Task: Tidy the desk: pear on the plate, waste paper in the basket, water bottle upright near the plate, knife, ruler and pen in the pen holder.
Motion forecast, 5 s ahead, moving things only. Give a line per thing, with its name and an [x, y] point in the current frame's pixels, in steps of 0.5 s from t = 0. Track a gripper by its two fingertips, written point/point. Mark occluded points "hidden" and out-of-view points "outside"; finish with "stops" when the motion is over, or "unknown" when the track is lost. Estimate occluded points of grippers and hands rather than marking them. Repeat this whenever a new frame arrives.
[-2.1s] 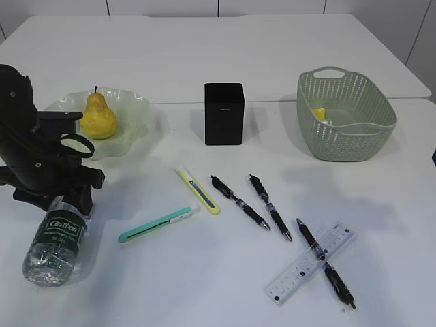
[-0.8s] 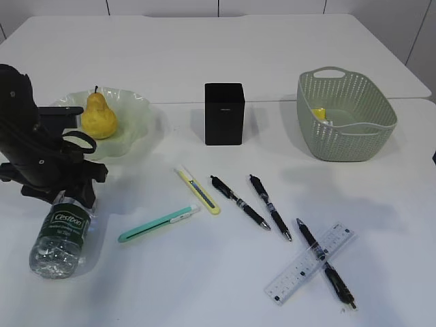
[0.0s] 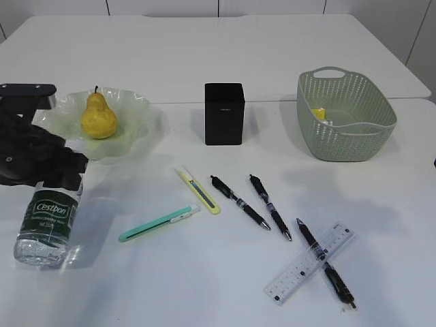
clear water bottle with green label: [50, 213] [37, 207] [33, 185] [42, 133] [59, 113] [71, 99] [90, 119] [108, 144] stops
robot's left gripper: [52, 178]/[75, 179] [35, 180]/[59, 181] [24, 157]/[48, 159] [26, 107]/[50, 109] [43, 87]/[65, 89] [53, 79]/[75, 80] [73, 101]/[93, 104] [97, 129]/[115, 133] [99, 129]/[116, 134] [102, 130]/[118, 135] [99, 127]/[118, 134]

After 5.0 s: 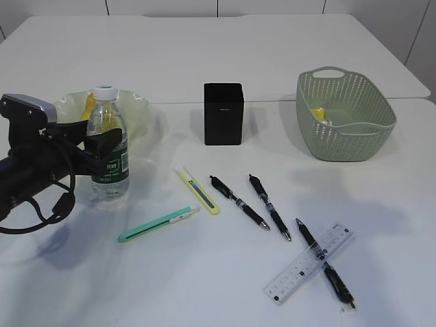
clear water bottle with green label: [108, 146] [108, 146] [106, 147] [105, 149] [103, 153] [102, 156] stops
robot's left gripper: [99, 127]/[118, 134] [97, 127]/[120, 135] [94, 126]/[118, 134] [92, 131]/[116, 139] [89, 144]/[115, 154] [81, 119]/[111, 131] [54, 72]/[89, 84] outside/[7, 79] outside/[1, 114] outside outside

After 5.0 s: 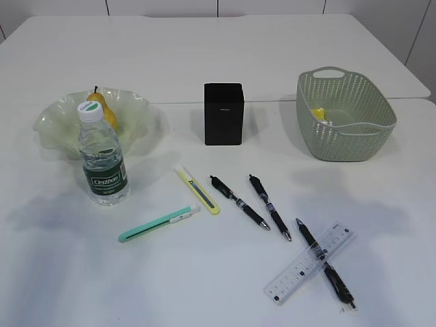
robot's right gripper: outside outside [431, 141]/outside [306, 100]/[336, 90] [221, 112]/[246, 102] [196, 142]/[220, 132] [179, 161]/[202, 152] [175, 175]/[198, 166] [176, 184]/[198, 175] stops

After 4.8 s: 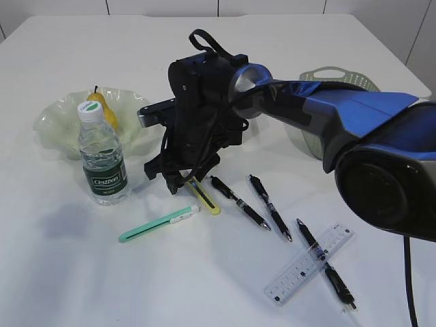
yellow utility knife: [198, 190] [197, 191] [196, 192] [194, 193] [193, 186] [207, 148] [243, 104] [269, 74] [252, 62] [236, 60] [228, 59]
robot's right gripper: [179, 184]/[200, 174] [179, 183]/[201, 174] [180, 186]/[201, 177] [187, 183]/[195, 180] [189, 183]/[195, 180] [199, 141]/[205, 139] [231, 80]/[238, 79] [267, 74]/[273, 74] [252, 52]/[258, 52] [236, 46]/[242, 46] [231, 47]/[237, 47]

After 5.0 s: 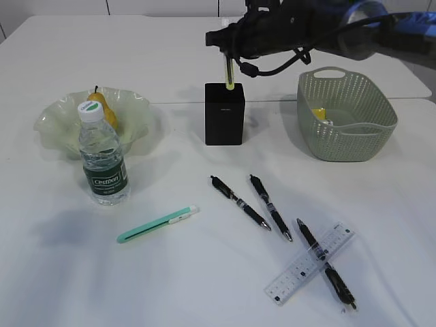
yellow utility knife: [228, 59] [227, 70] [226, 81] [225, 95] [225, 100] stops
robot's left gripper: outside outside outside outside outside outside outside [23, 155]/[42, 180] [95, 171]/[104, 197] [120, 200]/[128, 223] [128, 213]/[137, 234]
robot's right gripper: [231, 47]/[237, 47] [230, 63]/[235, 63] [225, 71]/[240, 71] [226, 62]/[244, 61] [260, 34]/[282, 31] [316, 54]/[341, 49] [356, 155]/[381, 146] [356, 165]/[381, 155] [352, 159]/[377, 150] stops

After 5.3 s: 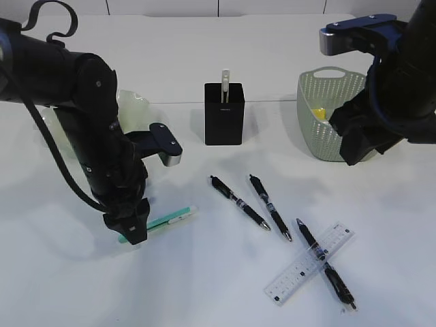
mint green utility knife with white clip: [157, 224] [157, 224] [157, 224] [158, 225] [160, 230] [161, 221] [168, 184] [173, 161] [176, 142] [194, 110] [195, 91]
robot's left gripper: [131, 215]/[139, 236] [133, 227]/[141, 248] [134, 231]/[141, 249] [135, 234]/[140, 246] [135, 238]/[136, 240] [137, 233]/[137, 235] [143, 197]/[144, 199] [147, 186]/[149, 188] [150, 174]/[152, 175] [176, 148]/[178, 149] [181, 130]/[183, 131]
robot's right gripper: [351, 158]/[376, 148] [351, 158]/[376, 148] [351, 158]/[376, 148] [351, 158]/[376, 148] [351, 158]/[376, 148] [351, 158]/[376, 148] [354, 154]/[378, 144] [375, 132]/[401, 122] [366, 119]/[393, 113] [299, 85]/[325, 93] [237, 33]/[258, 55]

